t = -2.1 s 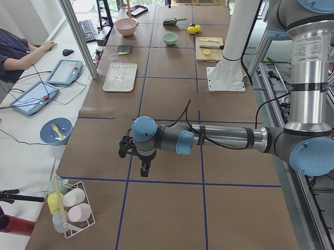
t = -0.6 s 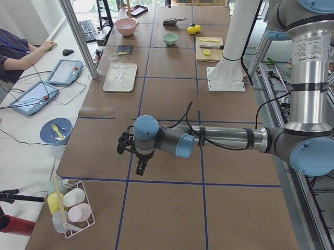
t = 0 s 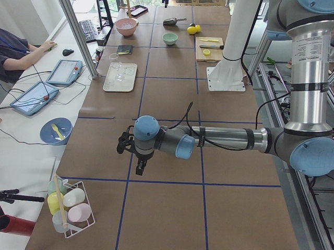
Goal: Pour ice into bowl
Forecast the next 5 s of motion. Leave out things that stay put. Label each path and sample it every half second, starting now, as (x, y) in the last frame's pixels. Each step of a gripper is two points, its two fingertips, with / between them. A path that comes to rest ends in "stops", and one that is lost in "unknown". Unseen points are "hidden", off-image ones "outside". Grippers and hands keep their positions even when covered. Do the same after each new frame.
green bowl: (170, 39) (170, 39) (170, 39) (170, 39) (170, 39) (170, 39) (169, 42) (169, 54) (166, 68) (164, 79) (165, 80)
robot's right gripper: (165, 7)/(163, 3) (164, 14)/(161, 11) (166, 29)/(165, 25) (170, 36)/(168, 31) (169, 36)/(169, 34) (169, 35)/(169, 34) (167, 37)/(167, 37) (168, 48)/(168, 48) (165, 64)/(165, 64) (166, 75)/(166, 75) (166, 77)/(167, 75)

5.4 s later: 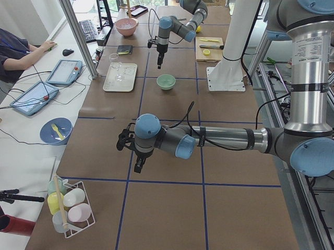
robot's left gripper: (139, 168)/(145, 151) (132, 163)/(140, 146) (121, 149)/(132, 134) (118, 135)/(130, 122) (131, 130)/(140, 117) (143, 134)/(150, 121) (154, 134)/(159, 121) (160, 139)/(164, 126) (163, 141)/(167, 129) (164, 143)/(167, 131) (163, 145)/(166, 133)
robot's right gripper: (158, 68)/(160, 63) (152, 35)/(152, 30) (154, 10)/(150, 5) outside outside outside stops

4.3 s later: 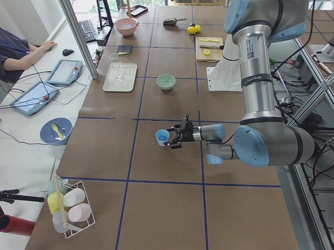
light blue cup: (162, 137) (162, 137) (162, 137) (162, 137) (162, 136) (160, 133) (158, 129) (155, 116) (153, 99) (152, 90) (153, 84)
robot's left gripper: (164, 143)/(167, 131) (163, 143)/(166, 131) (163, 147)/(166, 135) (161, 147)/(164, 135) (158, 146)/(160, 134) (155, 144)/(157, 135) (155, 140)/(157, 131) (150, 124)/(155, 118) (146, 98)/(151, 97) (145, 88)/(151, 88) (146, 83)/(151, 87)

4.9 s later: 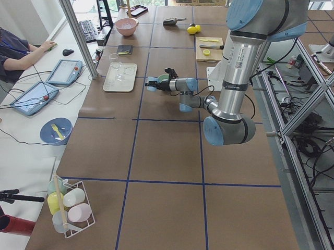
light blue cup: (152, 84) (156, 83) (159, 83) (162, 82) (161, 80) (160, 78) (160, 77) (153, 78) (148, 88) (146, 104) (145, 120)
robot's left gripper: (146, 85)/(151, 87) (149, 81)/(154, 86) (155, 78)/(158, 86) (157, 77)/(159, 86) (157, 75)/(158, 84) (157, 74)/(158, 84) (156, 72)/(157, 81) (149, 73)/(152, 80) (139, 90)/(146, 91) (142, 110)/(148, 105) (141, 128)/(144, 120)

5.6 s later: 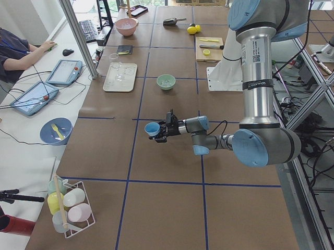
light blue cup: (152, 130) (155, 133) (158, 136) (159, 136) (161, 137) (162, 136) (163, 136) stops
robot's left gripper: (149, 138)/(150, 129) (153, 142)/(155, 133) (155, 144)/(156, 135) (155, 145)/(156, 136) (157, 144)/(158, 136) (158, 144)/(160, 135) (159, 144)/(161, 132) (158, 143)/(160, 130) (158, 141)/(160, 128) (158, 133)/(161, 121) (152, 130)/(158, 120)

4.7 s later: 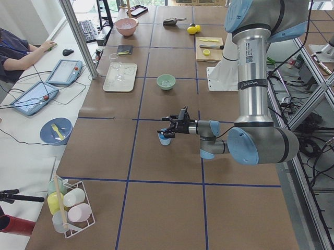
robot's left gripper: (157, 131)/(161, 120) (144, 131)/(152, 122) (124, 131)/(135, 124) (105, 143)/(118, 133) (122, 174)/(130, 158) (141, 184)/(144, 165) (143, 184)/(146, 165) (142, 183)/(146, 163) (141, 180)/(145, 161) stops
robot's right gripper: outside outside outside outside outside outside outside (164, 8)/(162, 7) (165, 34)/(163, 32) (164, 62)/(164, 57) (163, 78)/(163, 71)

